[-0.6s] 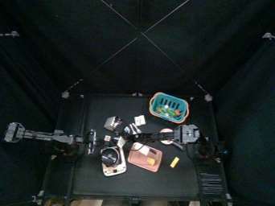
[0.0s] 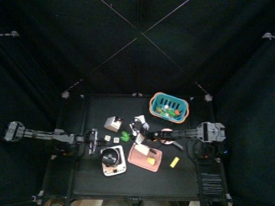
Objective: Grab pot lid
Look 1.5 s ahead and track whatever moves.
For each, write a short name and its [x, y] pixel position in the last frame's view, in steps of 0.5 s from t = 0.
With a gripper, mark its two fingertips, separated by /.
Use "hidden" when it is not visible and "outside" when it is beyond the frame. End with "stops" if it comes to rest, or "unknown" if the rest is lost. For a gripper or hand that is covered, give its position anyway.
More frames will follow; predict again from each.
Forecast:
robot's left gripper: [110, 144]/[109, 148] [111, 149]/[109, 158] [110, 151]/[108, 160] [111, 151]/[109, 160]
robot's right gripper: [131, 135]/[135, 128] [139, 129]/[144, 122] [143, 128]/[148, 122] [142, 129]/[147, 122]

